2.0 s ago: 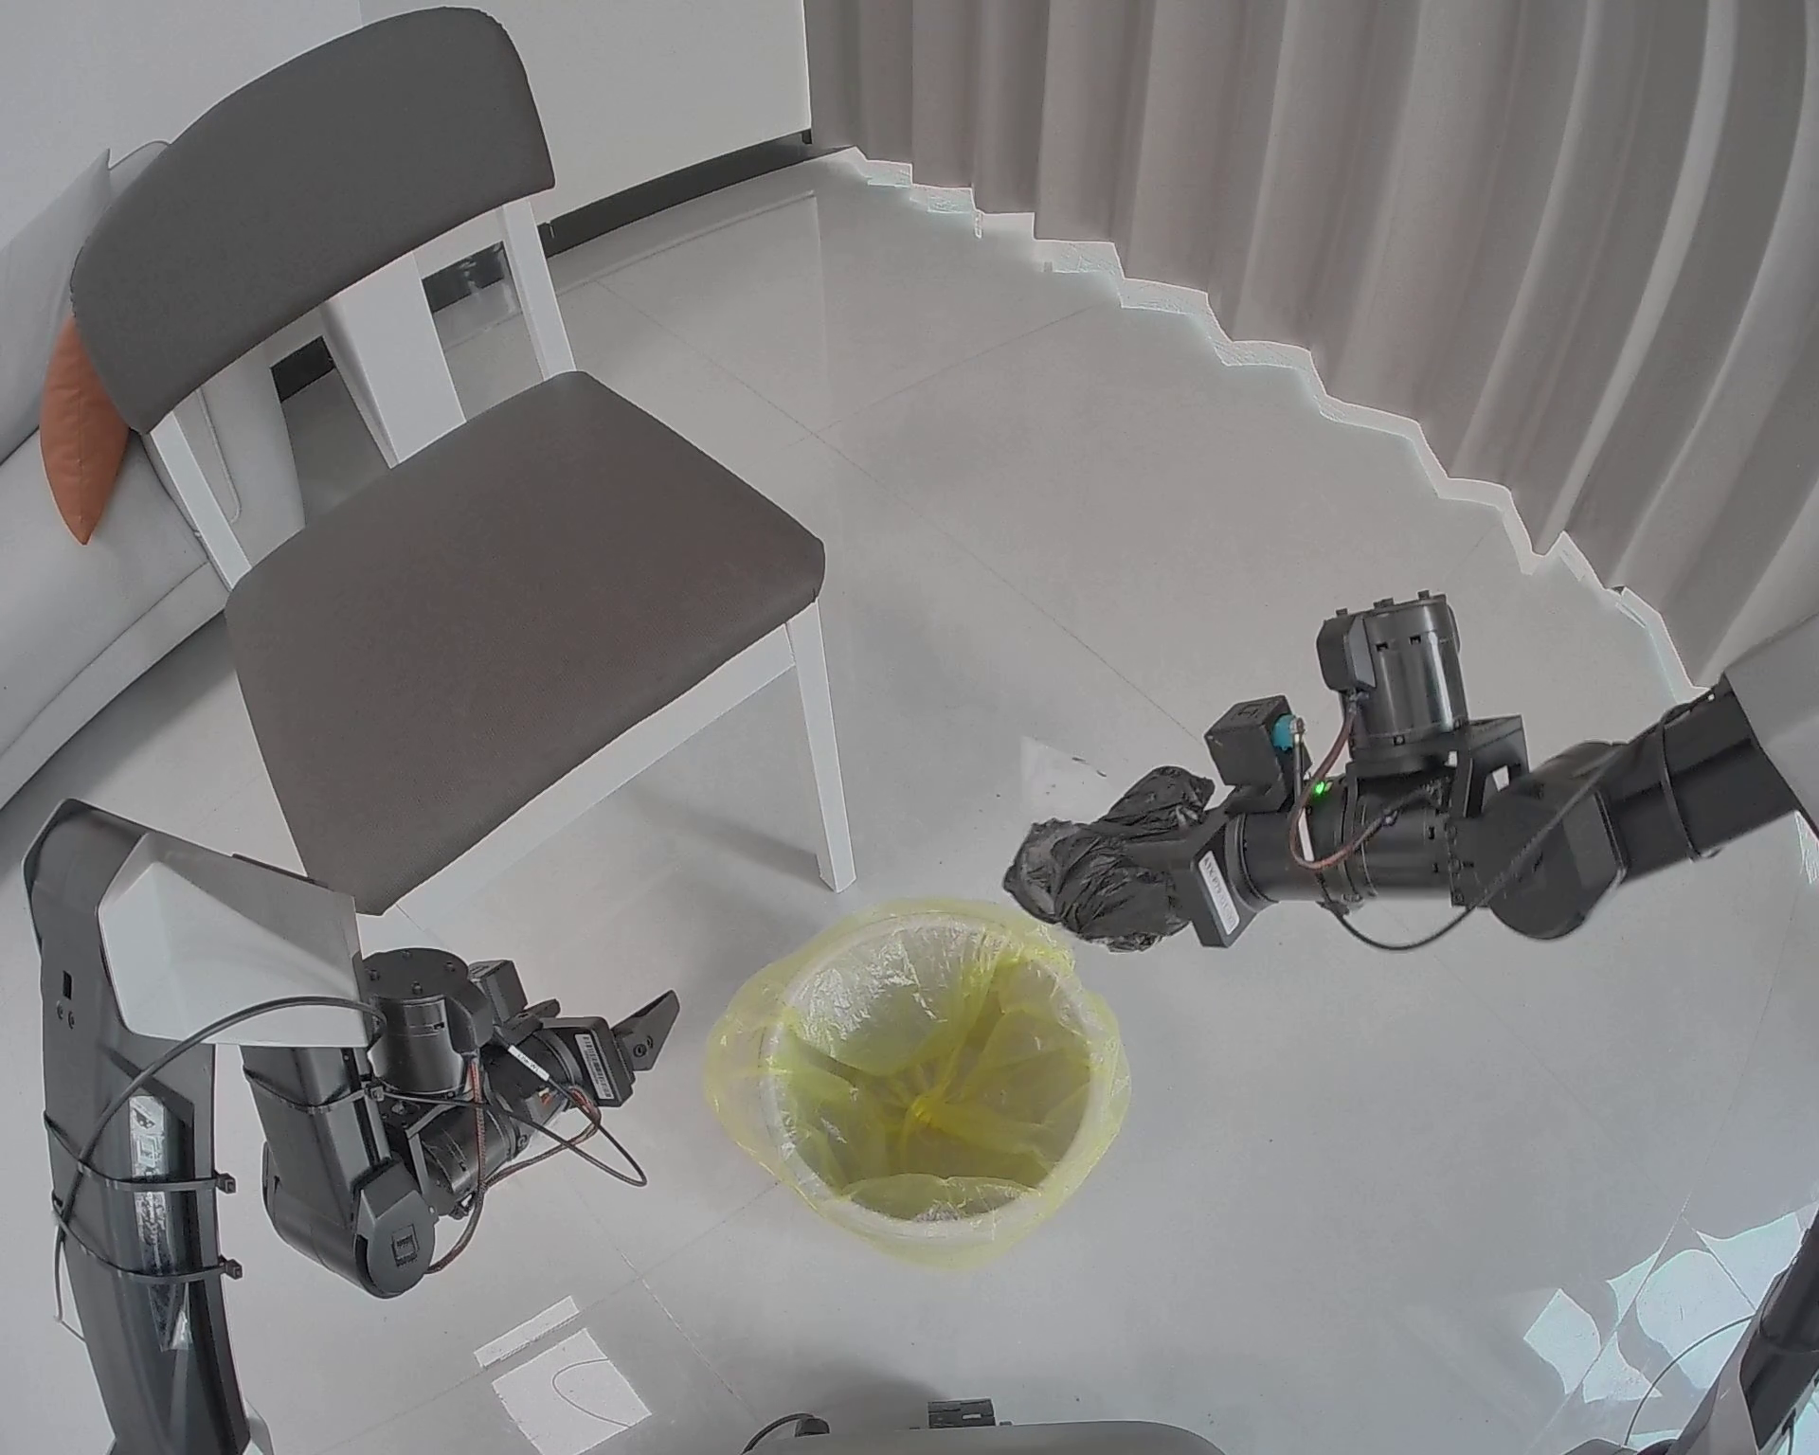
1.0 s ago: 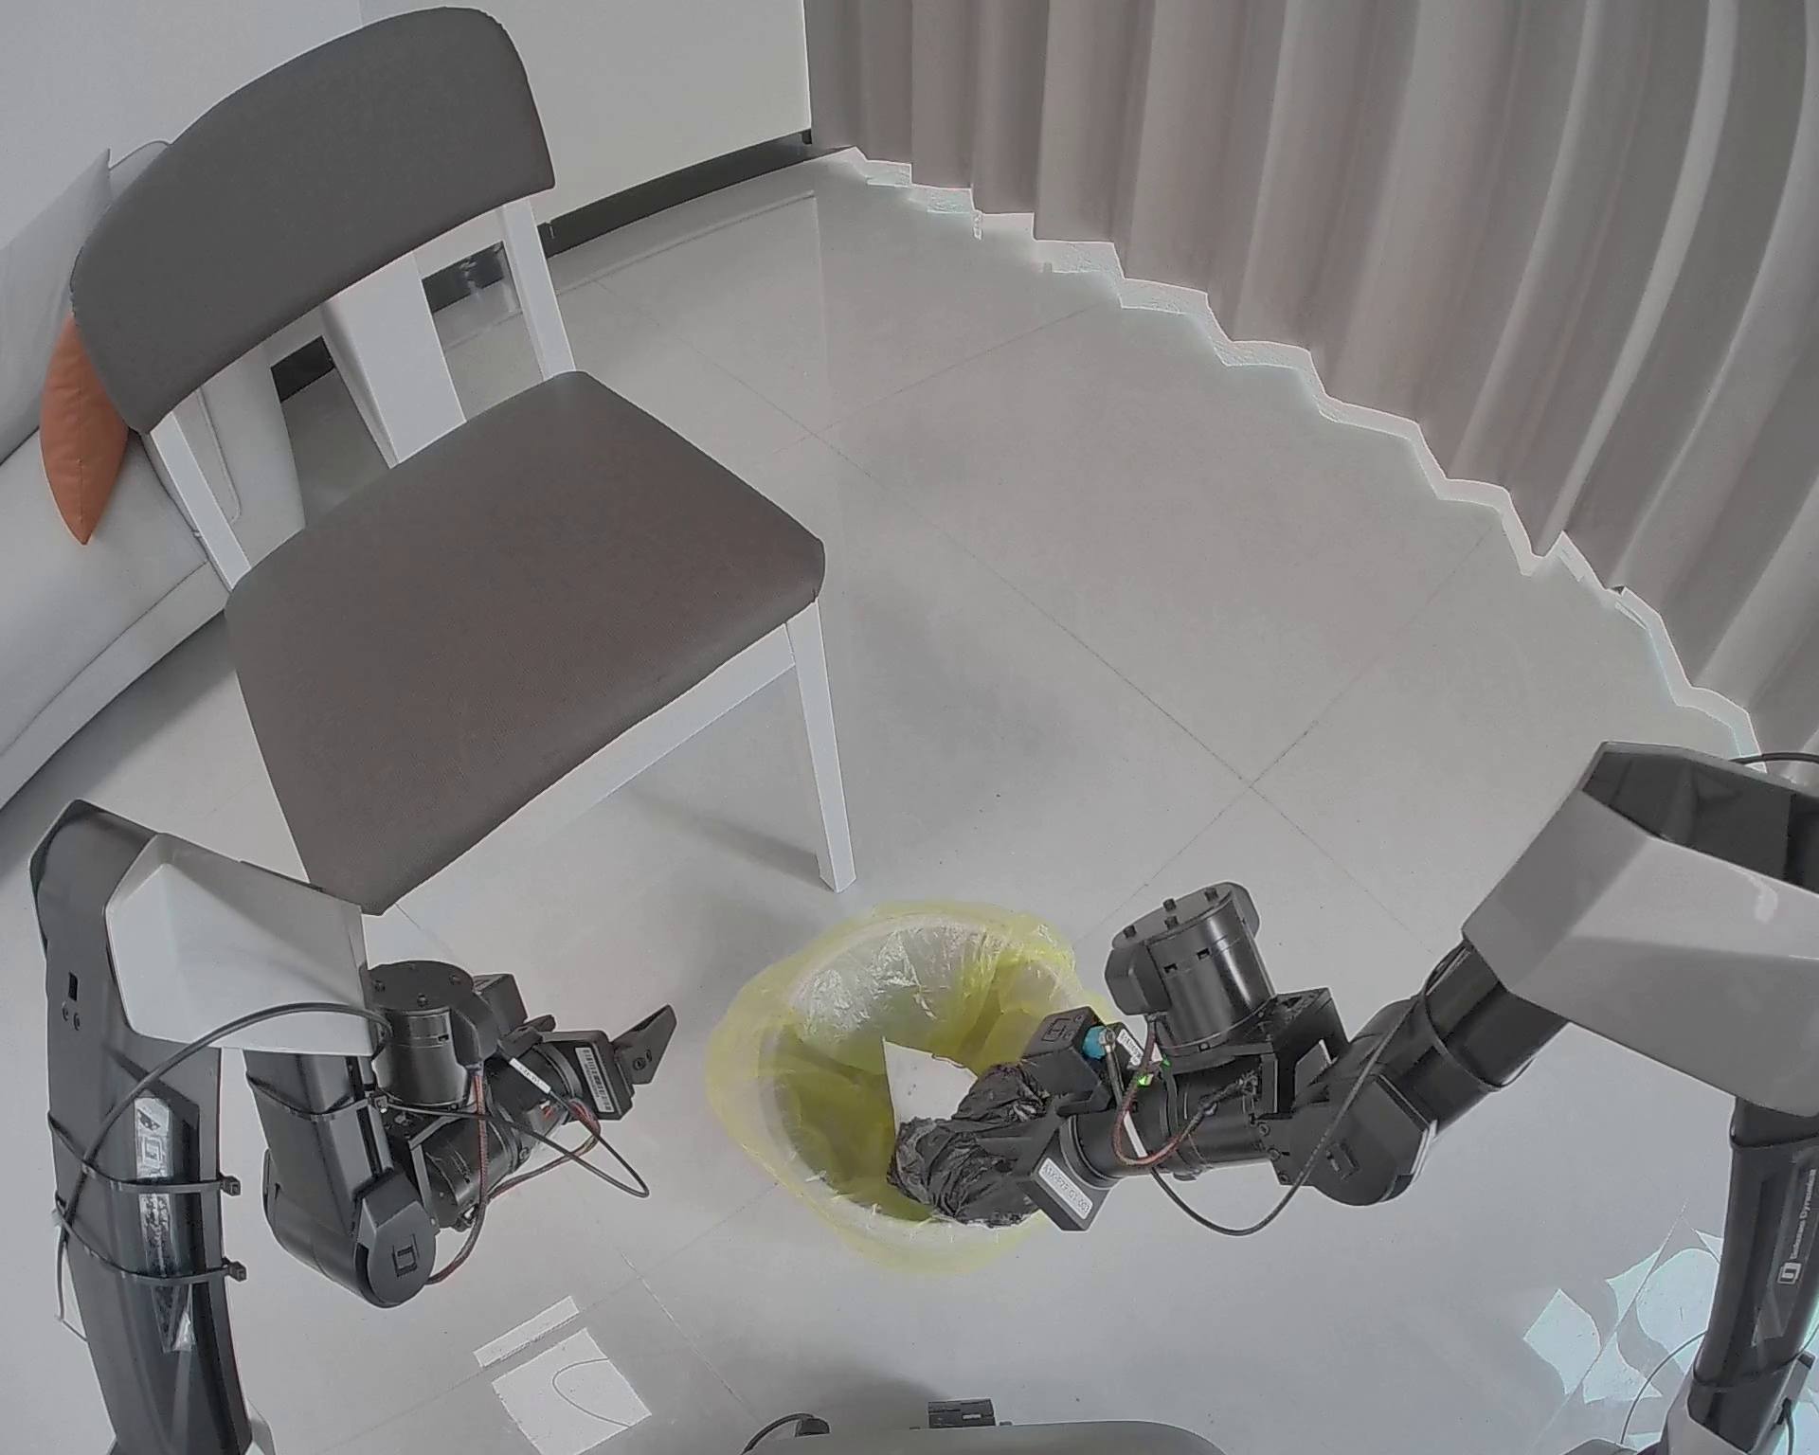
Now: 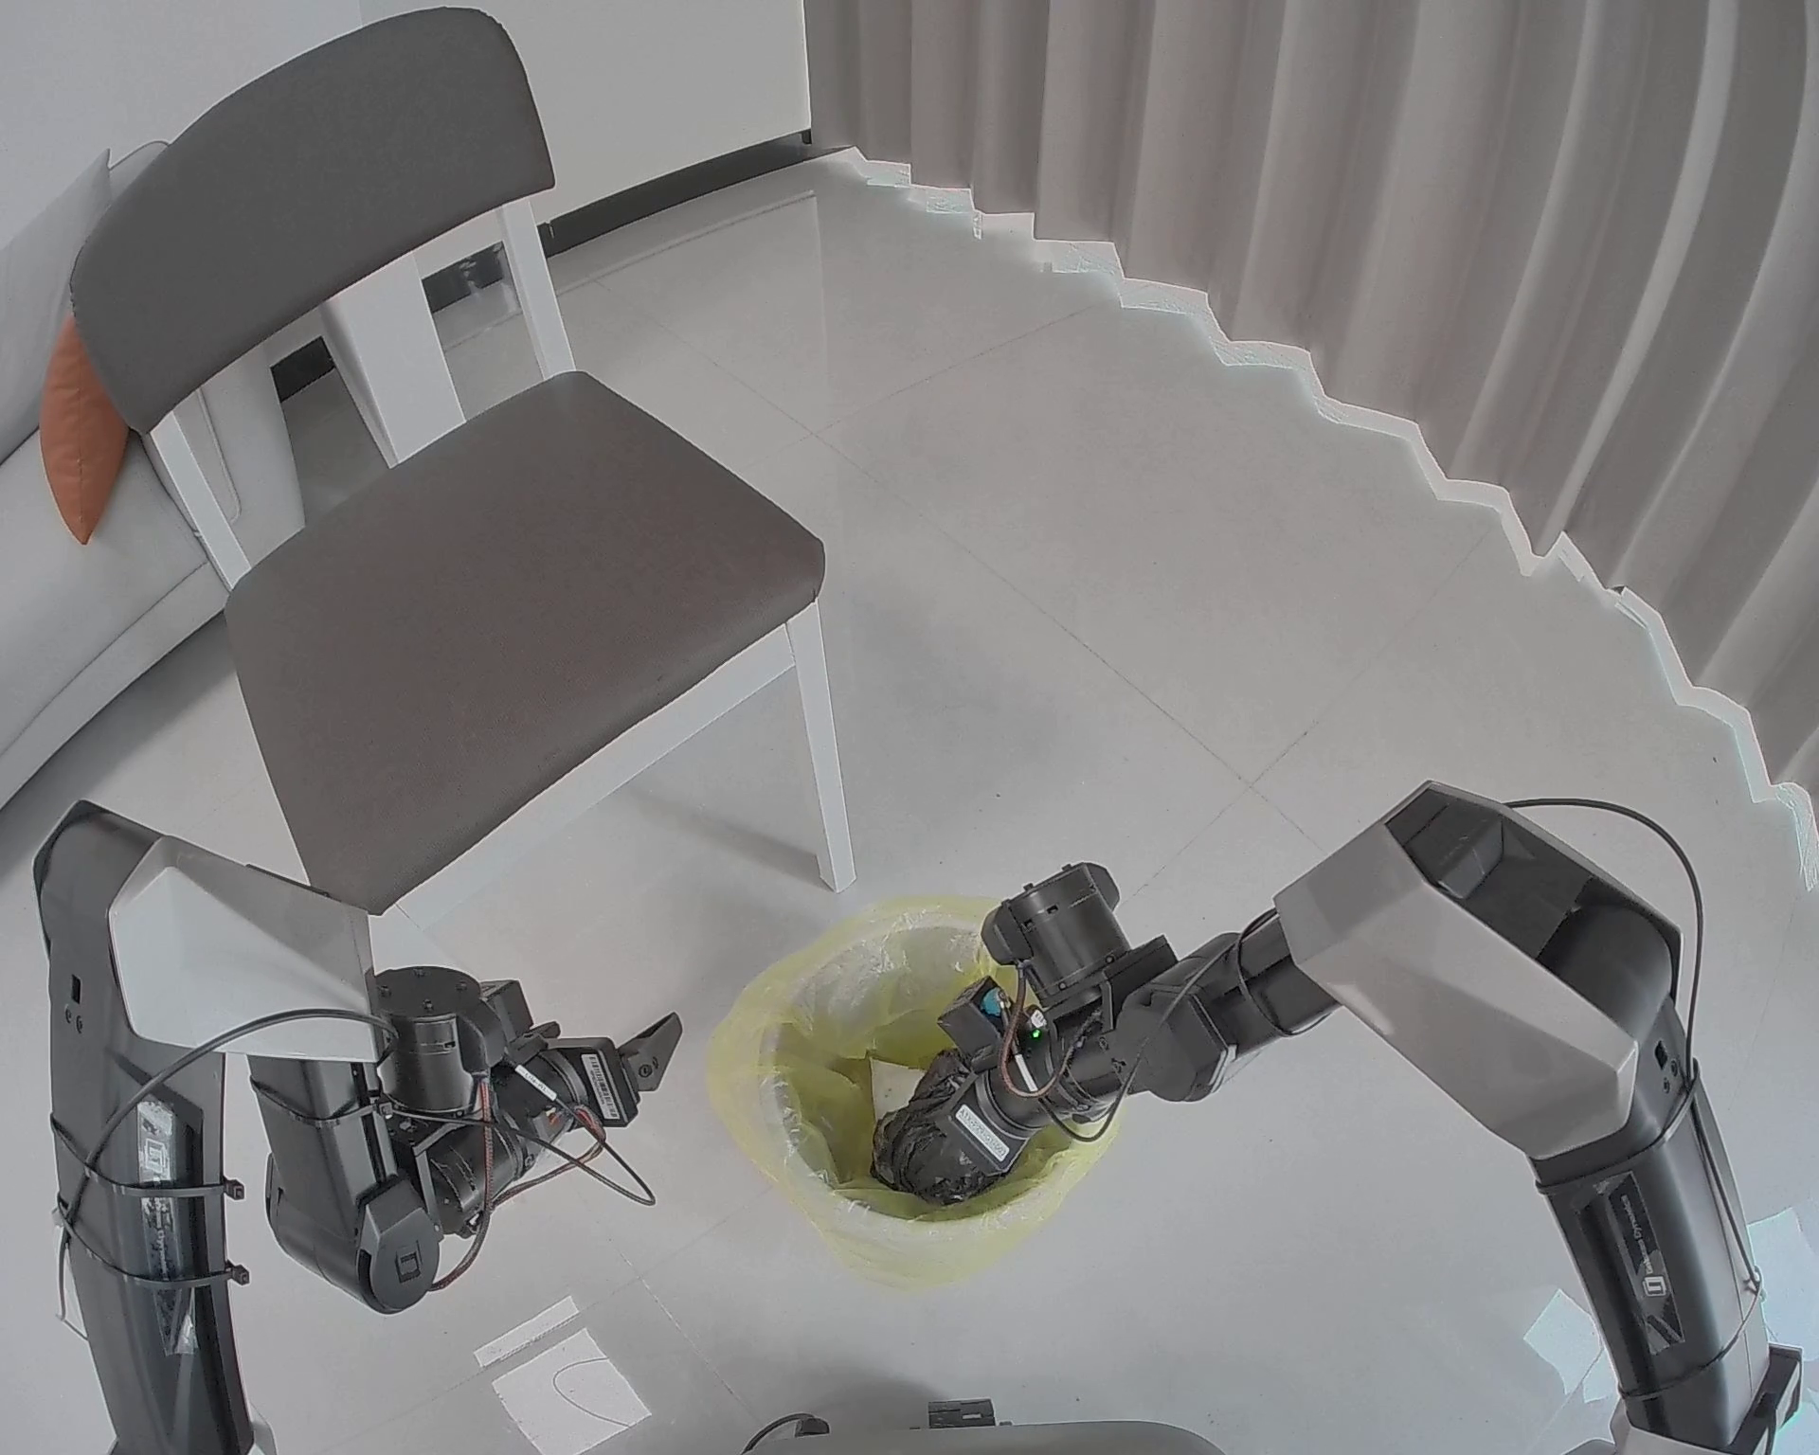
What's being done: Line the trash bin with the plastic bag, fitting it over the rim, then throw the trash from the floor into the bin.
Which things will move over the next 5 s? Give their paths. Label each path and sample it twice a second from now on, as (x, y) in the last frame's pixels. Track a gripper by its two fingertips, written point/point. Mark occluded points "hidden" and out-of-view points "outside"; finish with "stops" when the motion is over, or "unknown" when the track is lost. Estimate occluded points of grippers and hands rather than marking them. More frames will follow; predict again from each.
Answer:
robot's left gripper: (563, 1034)/(678, 1031) (563, 1034)/(678, 1031) (561, 1033)/(677, 1029) (582, 1034)/(700, 1034) (608, 1044)/(724, 1048) (642, 1048)/(755, 1053) (701, 1042)/(706, 1042) (710, 1047)/(716, 1047) (629, 1037)/(720, 1024) (692, 1086)/(796, 1059) (728, 1074)/(771, 1061)
robot's right gripper: (935, 1115)/(939, 1110) (936, 1116)/(951, 1099) (900, 1142)/(974, 1061) (901, 1101)/(979, 1014) (1111, 869)/(1207, 797) (1343, 811)/(1435, 757) (1368, 825)/(1459, 768) (1370, 844)/(1460, 781) (1366, 855)/(1455, 791) stops

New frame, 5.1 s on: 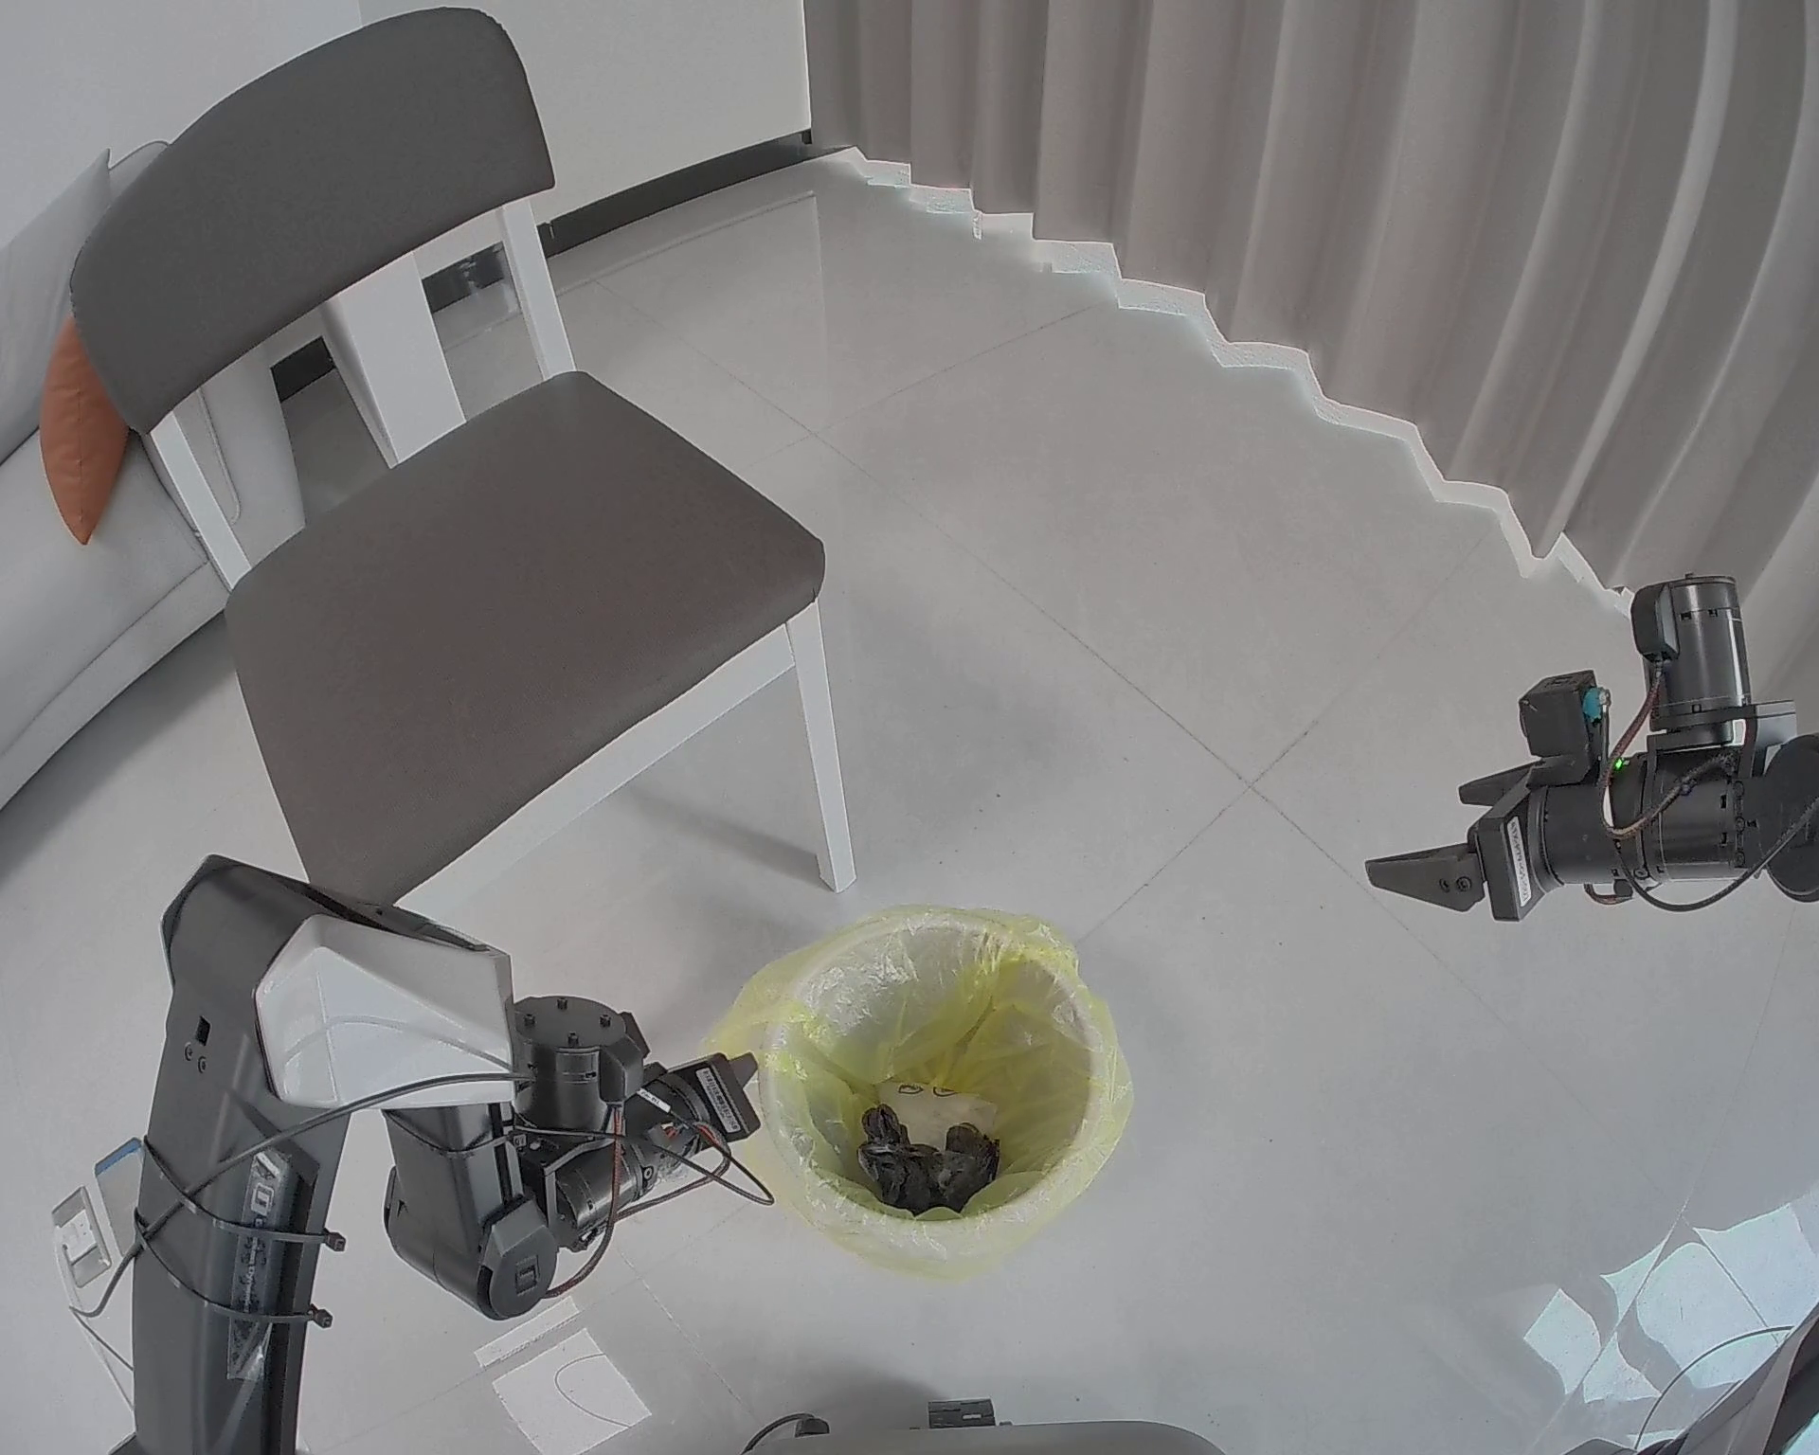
robot's left gripper: (742, 1069)/(755, 1065) (743, 1075)/(749, 1074) (763, 1059)/(768, 1058) (754, 1058)/(760, 1057) (677, 1056)/(781, 1033) (580, 1039)/(682, 1012) (510, 934)/(635, 922) (305, 935)/(431, 948) (100, 1139)/(186, 1199) (58, 1216)/(154, 1247) (47, 1223)/(151, 1245)
robot's right gripper: (1373, 865)/(1463, 796) (1372, 867)/(1462, 797) (1359, 886)/(1447, 815) (1356, 892)/(1444, 822) (1358, 893)/(1447, 822) (1394, 853)/(1484, 780) (1500, 838)/(1592, 771) (1709, 939)/(1781, 867) (1765, 1209)/outside (1707, 1250)/(1803, 1135) (1721, 1220)/outside

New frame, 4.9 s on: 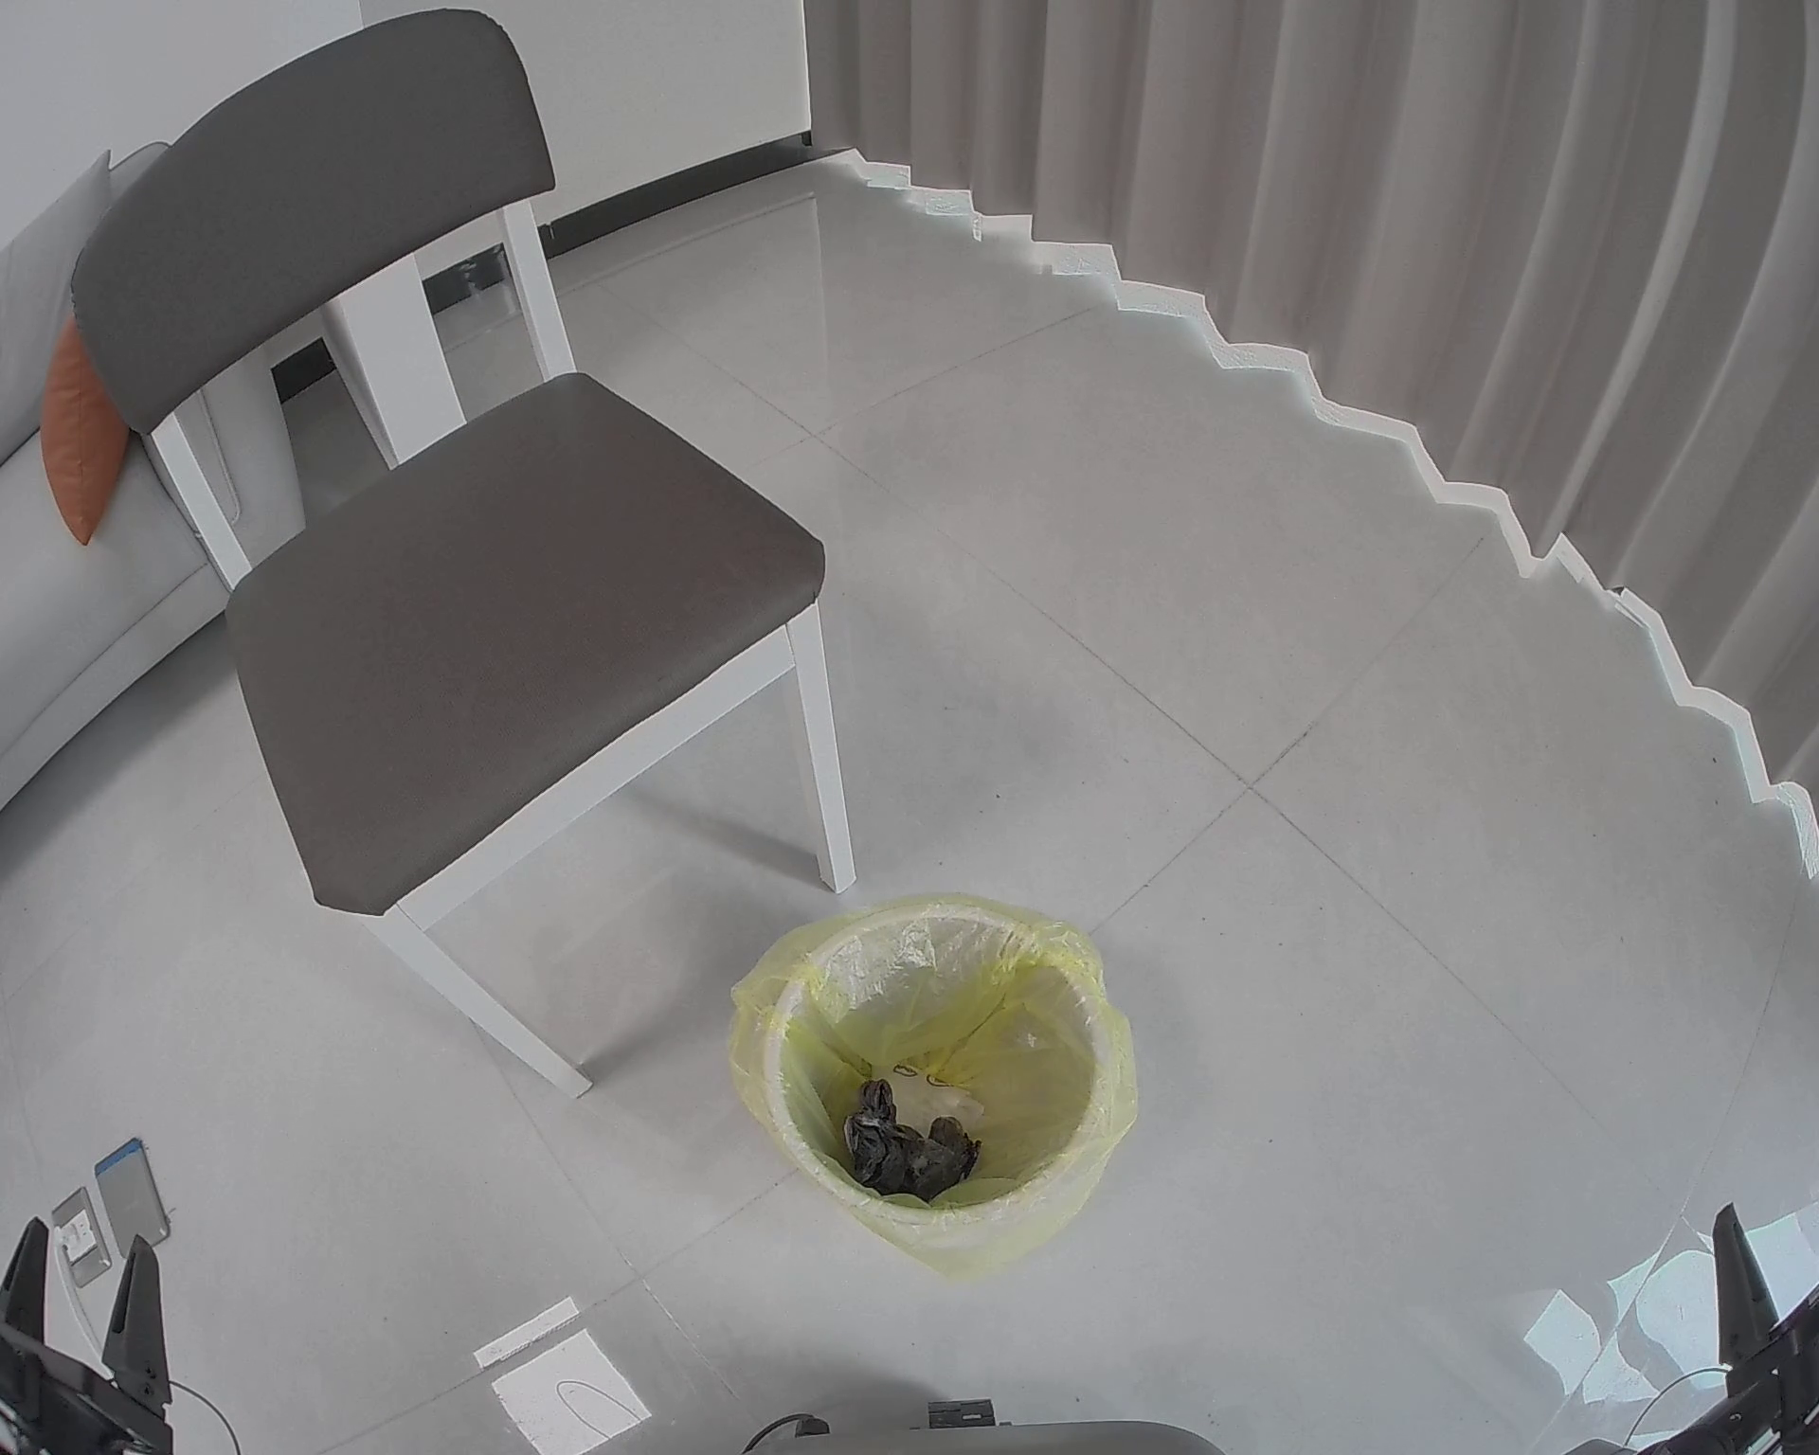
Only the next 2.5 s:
robot's left gripper: (51, 1231)/(155, 1254) (87, 1229)/(211, 1284) (91, 1225)/(217, 1284) (85, 1220)/(210, 1278) (91, 1216)/(225, 1289) (92, 1217)/(226, 1290)
robot's right gripper: (1734, 1203)/outside (1719, 1225)/(1812, 1134) (1750, 1183)/outside (1715, 1222)/(1808, 1148) (1759, 1178)/outside (1702, 1235)/(1798, 1155)

